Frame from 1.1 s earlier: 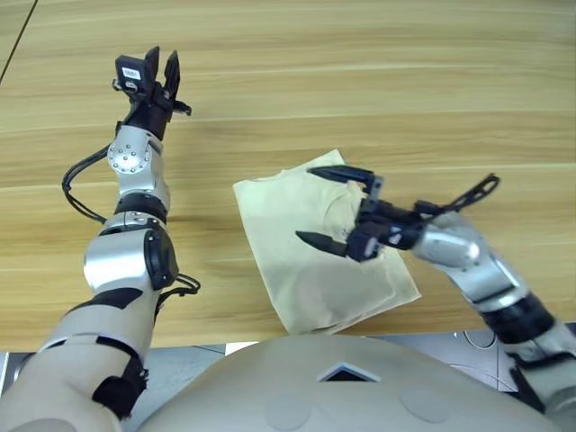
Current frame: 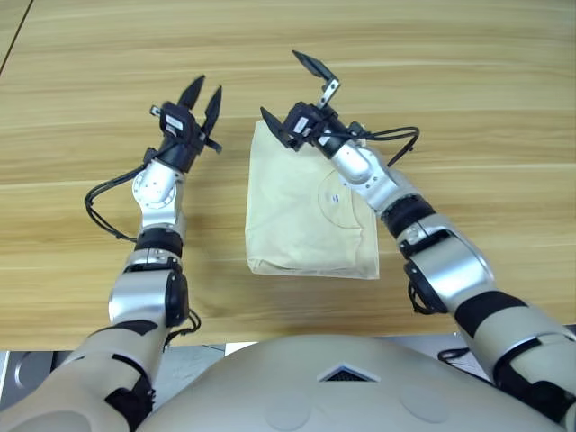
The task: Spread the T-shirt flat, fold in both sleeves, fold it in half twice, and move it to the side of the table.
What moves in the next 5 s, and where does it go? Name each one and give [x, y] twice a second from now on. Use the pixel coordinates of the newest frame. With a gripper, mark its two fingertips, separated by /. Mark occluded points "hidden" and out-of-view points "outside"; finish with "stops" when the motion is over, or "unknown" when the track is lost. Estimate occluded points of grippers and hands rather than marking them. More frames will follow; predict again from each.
pale yellow T-shirt: [311, 203] [311, 203] [311, 203] [311, 203] [311, 203] [311, 203] [309, 203] [311, 228] [313, 239] [315, 211] [313, 193]
left gripper: [204, 76]/[220, 85] [233, 196]/[239, 212] [245, 250]/[244, 276] [251, 244]/[248, 277] [256, 243]/[252, 276] [259, 248]/[255, 274] [259, 264]/[256, 270] [259, 288]/[257, 293] [259, 281]/[258, 286] [259, 194]/[259, 199] [264, 162]/[264, 166]
right gripper: [292, 50]/[261, 107] [386, 171]/[374, 227] [390, 241]/[396, 287] [369, 237]/[373, 278] [355, 240]/[360, 276] [345, 247]/[351, 273] [343, 260]/[348, 268] [353, 282]/[361, 291] [362, 283]/[370, 294] [364, 195]/[367, 206] [354, 163]/[356, 172]

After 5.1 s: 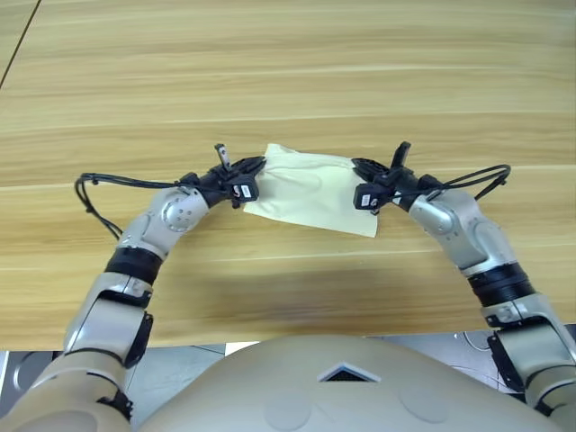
pale yellow T-shirt: [312, 190] [313, 183] [313, 182] [313, 182] [328, 174] [332, 172] [352, 160] [480, 187] [542, 202] stops
left gripper: [265, 158]/[265, 162] [253, 124]/[262, 138] [222, 80]/[256, 111] [162, 64]/[217, 94] [147, 74]/[205, 99] [147, 80]/[204, 102] [151, 83]/[207, 104] [151, 89]/[206, 109] [155, 99]/[208, 114] [156, 123]/[209, 118] [158, 126]/[209, 125]
right gripper: [352, 159]/[354, 168] [370, 136]/[358, 155] [350, 84]/[317, 125] [293, 101]/[271, 147] [330, 77]/[294, 118] [375, 63]/[329, 100] [354, 90]/[326, 134] [499, 127]/[452, 166] [574, 77]/[526, 86] [497, 87]/[447, 76] [452, 123]/[400, 120]

